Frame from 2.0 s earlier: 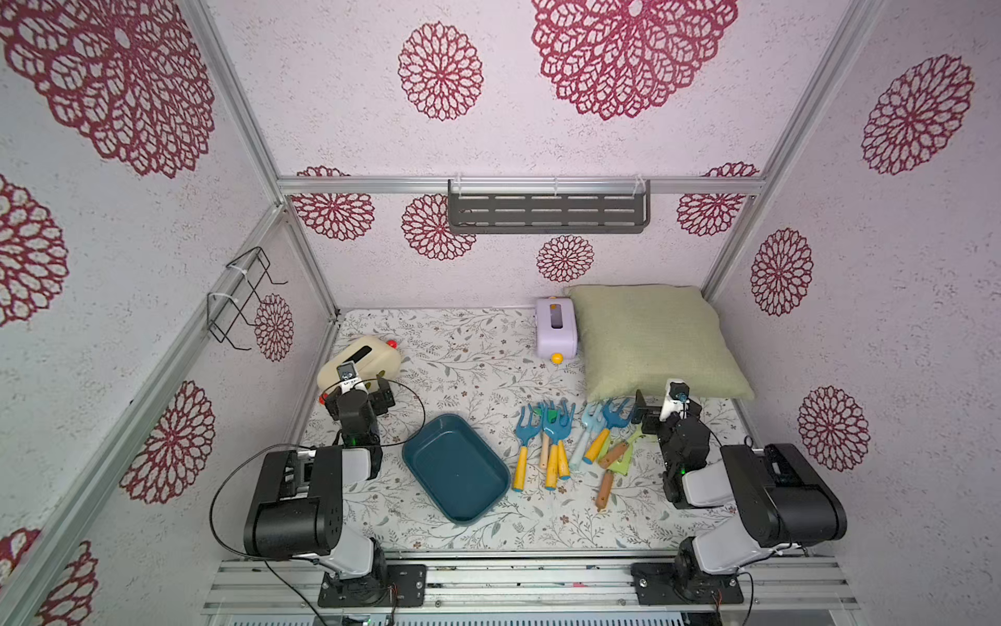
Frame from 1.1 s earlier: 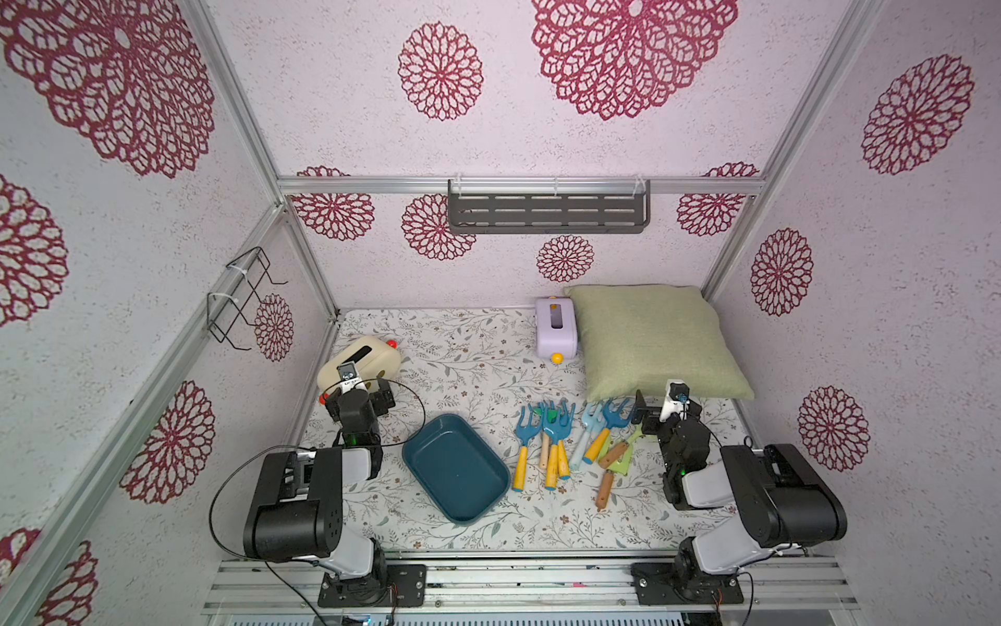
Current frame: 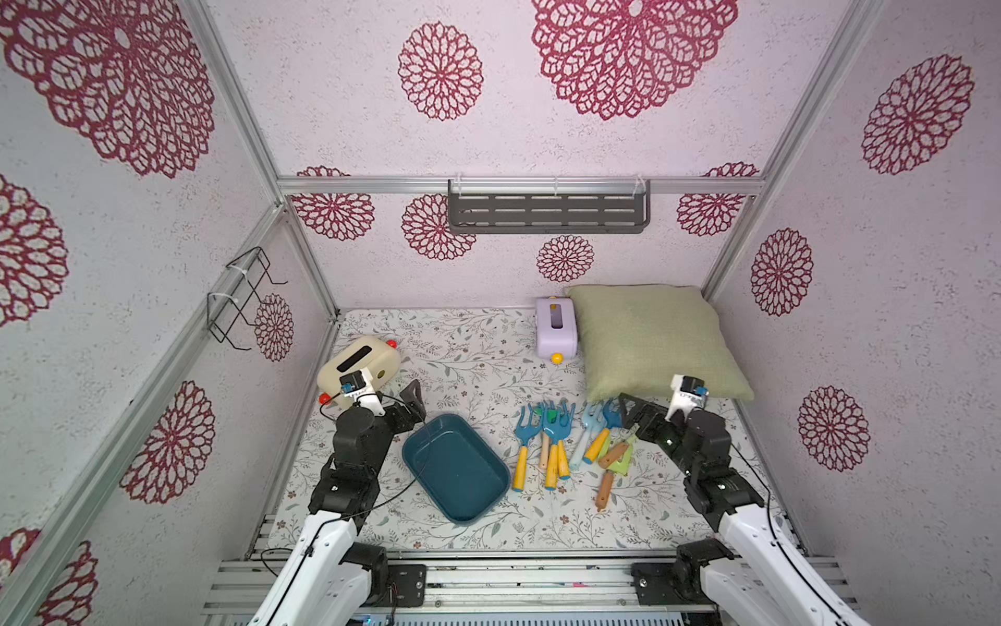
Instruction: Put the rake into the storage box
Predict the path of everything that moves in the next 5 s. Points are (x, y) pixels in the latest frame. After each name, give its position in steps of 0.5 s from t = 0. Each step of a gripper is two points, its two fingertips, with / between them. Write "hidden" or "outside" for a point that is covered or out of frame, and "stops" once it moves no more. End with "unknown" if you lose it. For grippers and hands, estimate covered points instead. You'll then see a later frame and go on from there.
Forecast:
teal storage box: (455, 466) (455, 466) (455, 466) (455, 466) (455, 466) (455, 466) (456, 469) (455, 469) (455, 469) (472, 458) (488, 446)
blue rake with yellow handle: (522, 446) (522, 446) (522, 446) (524, 448) (515, 424) (461, 446) (448, 476) (449, 477) (449, 477) (465, 463) (482, 449)
robot's left gripper: (382, 394)/(418, 383) (362, 419)/(394, 395) (362, 421)/(393, 395) (362, 421)/(392, 395) (362, 421)/(392, 395) (354, 424)/(382, 397) (352, 426)/(381, 398) (353, 426)/(382, 398) (358, 430)/(386, 402) (359, 430)/(387, 402) (367, 427)/(395, 401)
robot's right gripper: (619, 396)/(647, 405) (537, 437)/(556, 436) (518, 453)/(535, 452) (518, 456)/(528, 456) (510, 434)/(520, 433) (459, 458)/(467, 454) (445, 490)/(453, 486) (441, 484)/(463, 472) (462, 436)/(485, 425) (491, 434)/(507, 429) (512, 415)/(533, 416)

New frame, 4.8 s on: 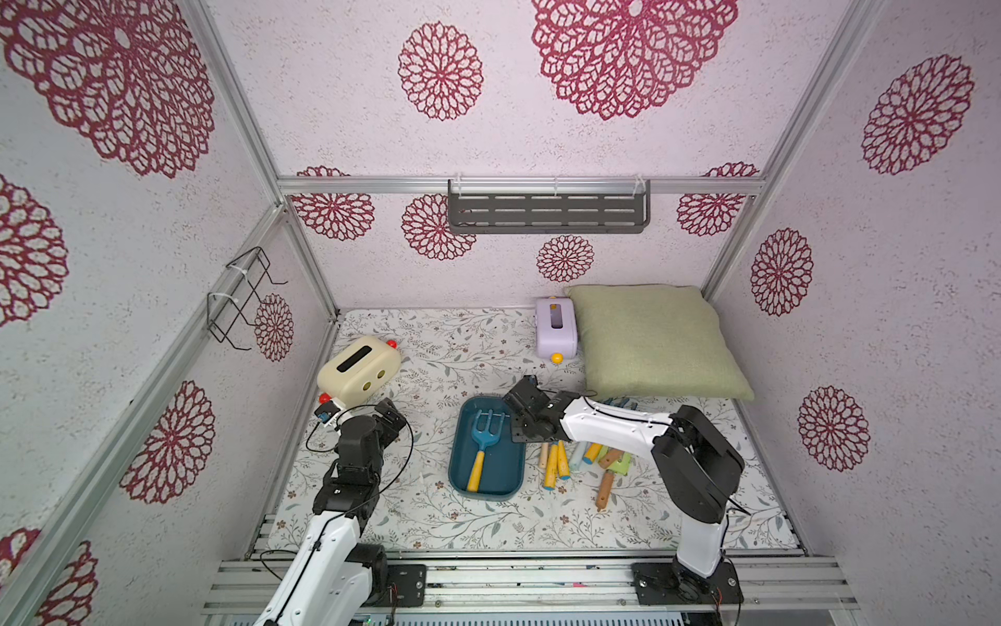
blue rake with yellow handle: (555, 444) (555, 444) (555, 444) (555, 444) (556, 444) (554, 430) (528, 435) (507, 443) stops
robot's left gripper: (361, 428)/(389, 401) (385, 417)/(413, 394) (398, 412)/(427, 393) (398, 412)/(427, 393) (397, 410)/(426, 391) (395, 409)/(425, 390) (393, 408)/(423, 388) (392, 407)/(422, 388) (392, 407)/(422, 388) (399, 406)/(429, 389) (412, 404)/(442, 387)
robot's right gripper: (514, 430)/(533, 430) (535, 427)/(550, 429) (549, 459)/(561, 460) (543, 457)/(558, 458) (547, 456)/(557, 457) (553, 445)/(562, 447) (518, 445)/(527, 445) (501, 458)/(509, 458) (496, 461)/(515, 463) (512, 433)/(536, 437) (518, 455)/(541, 458)

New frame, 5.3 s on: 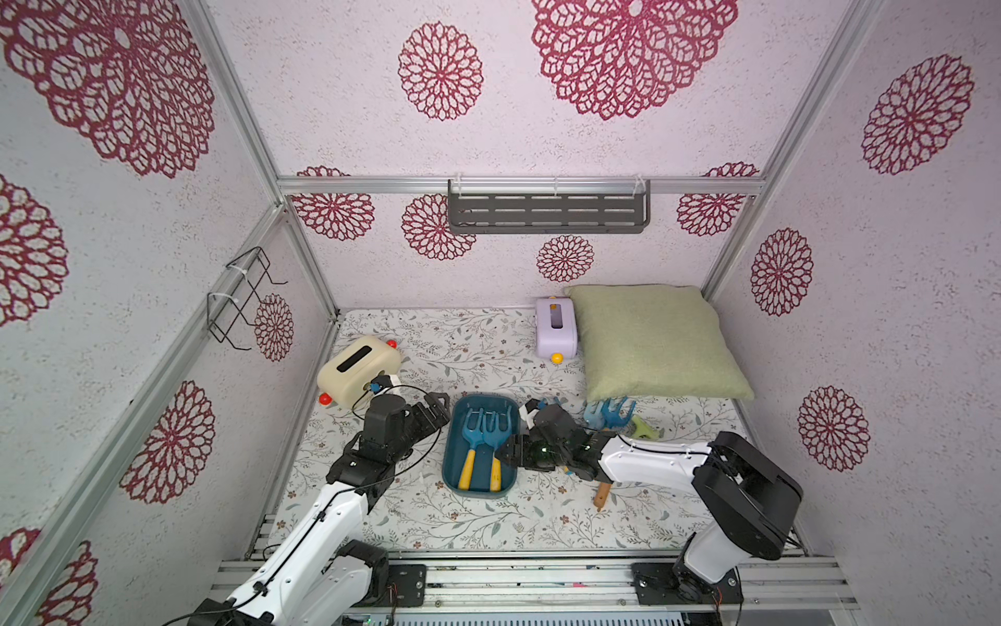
green rake with wooden handle: (543, 435) (543, 435) (543, 435) (543, 435) (543, 435) (543, 434) (529, 428) (488, 440) (464, 448) stops
robot's left gripper: (419, 415)/(449, 397) (448, 412)/(481, 397) (517, 404)/(548, 400) (537, 423)/(556, 423) (537, 437)/(553, 438) (540, 440)/(547, 440) (534, 421)/(542, 421) (479, 447)/(487, 448) (461, 453)/(469, 453) (460, 455)/(468, 455) (452, 440)/(473, 440)
robot's right gripper: (495, 454)/(516, 457) (528, 428)/(557, 435) (600, 423)/(635, 436) (610, 430)/(647, 442) (608, 434)/(646, 446) (606, 434)/(644, 446) (601, 435)/(638, 447) (596, 440)/(632, 452) (590, 439)/(624, 452) (583, 441)/(615, 454) (564, 441)/(598, 450)

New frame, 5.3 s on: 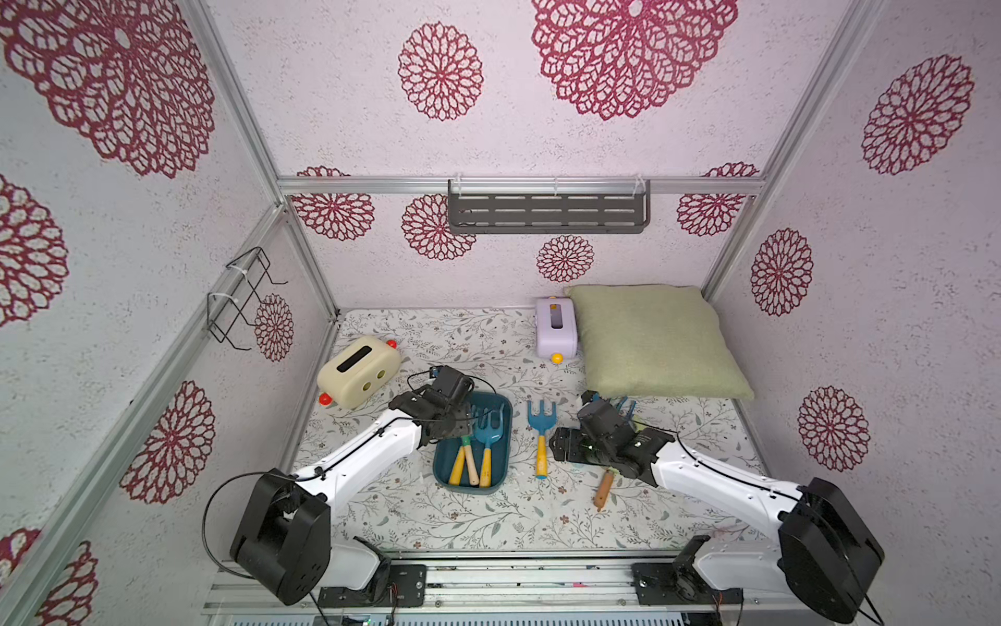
blue fork rake with yellow handle: (541, 437) (541, 437) (541, 437) (530, 430) (496, 440) (487, 443) stops
robot's left gripper: (435, 426)/(464, 421) (415, 425)/(451, 413) (417, 415)/(453, 402) (412, 413)/(448, 401) (408, 413)/(444, 400) (408, 413)/(444, 399) (410, 414)/(445, 401) (415, 416)/(450, 404) (444, 448)/(476, 434) (459, 463)/(492, 448) (443, 430)/(479, 418)
robot's right gripper: (550, 443)/(582, 447) (531, 443)/(557, 445) (533, 446)/(545, 447) (531, 440)/(540, 441) (489, 450)/(498, 451) (480, 450)/(489, 451) (480, 445)/(497, 447) (493, 432)/(524, 433) (566, 431)/(604, 442) (596, 449)/(619, 460) (597, 432)/(611, 439)

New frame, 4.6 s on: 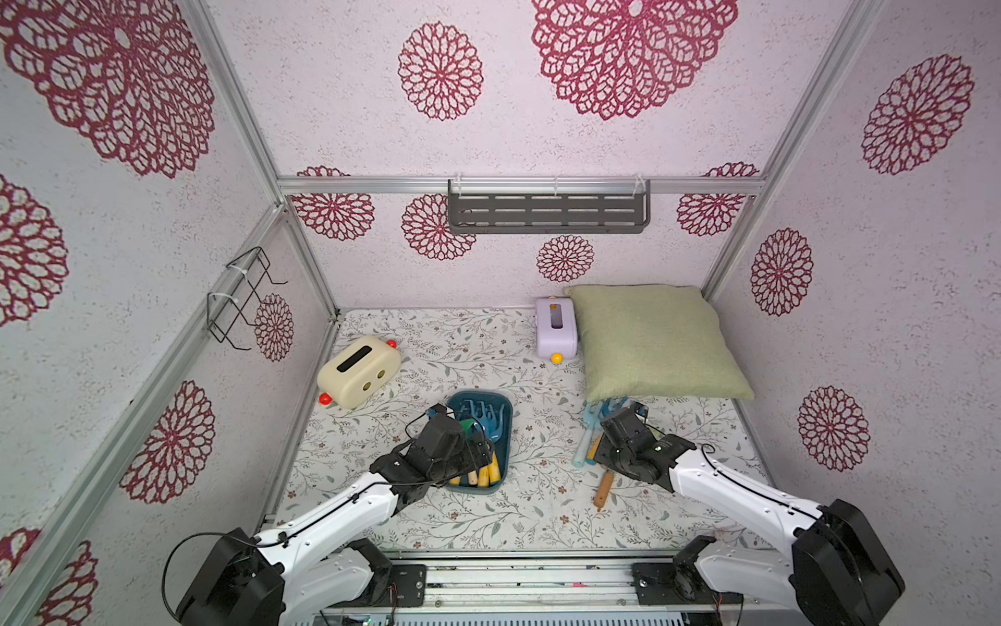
blue fork rake with yellow handle: (605, 430) (605, 430) (605, 430) (593, 421) (573, 425) (563, 430) (558, 429) (552, 423) (505, 418) (483, 437) (482, 441)
robot's left gripper: (461, 461)/(494, 447) (433, 424)/(468, 411) (409, 418)/(444, 404) (404, 413)/(440, 398) (400, 413)/(435, 398) (398, 413)/(434, 397) (398, 413)/(433, 397) (397, 413)/(432, 397) stops
robot's right gripper: (598, 448)/(618, 457) (596, 431)/(610, 437) (597, 436)/(607, 440) (595, 432)/(604, 435) (552, 422)/(554, 423) (548, 429)/(565, 434) (548, 434)/(562, 438) (544, 429)/(553, 432) (491, 428)/(499, 430) (478, 445)/(486, 447) (478, 445)/(496, 450)

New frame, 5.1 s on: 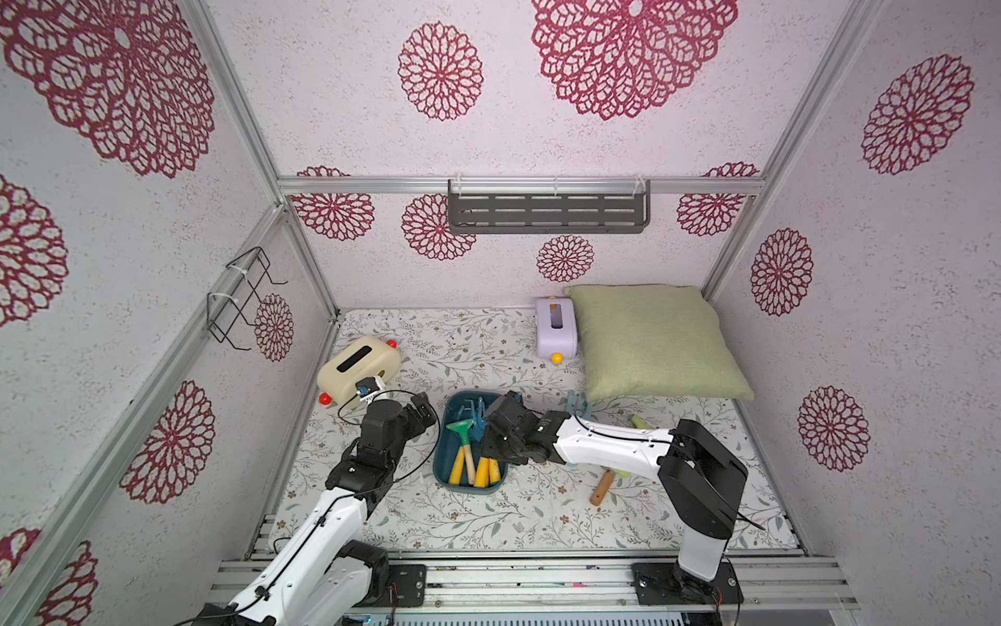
light blue rake: (576, 430) (576, 430) (576, 430) (576, 430) (576, 430) (576, 430) (572, 429) (549, 439) (512, 446) (482, 450) (465, 452)
robot's left gripper: (390, 413)/(425, 395) (400, 414)/(434, 398) (450, 406)/(485, 397) (535, 414)/(571, 414) (559, 431)/(583, 433) (562, 436)/(582, 440) (559, 439)/(568, 441) (543, 444)/(552, 447) (510, 447)/(520, 449) (461, 451)/(472, 452) (443, 456)/(466, 457)
robot's right gripper: (479, 444)/(497, 449) (496, 421)/(533, 427) (585, 418)/(621, 432) (631, 429)/(666, 451) (637, 425)/(671, 446) (637, 428)/(671, 449) (636, 430)/(670, 451) (633, 431)/(667, 452) (627, 430)/(658, 451) (622, 430)/(652, 452) (619, 430)/(649, 453)

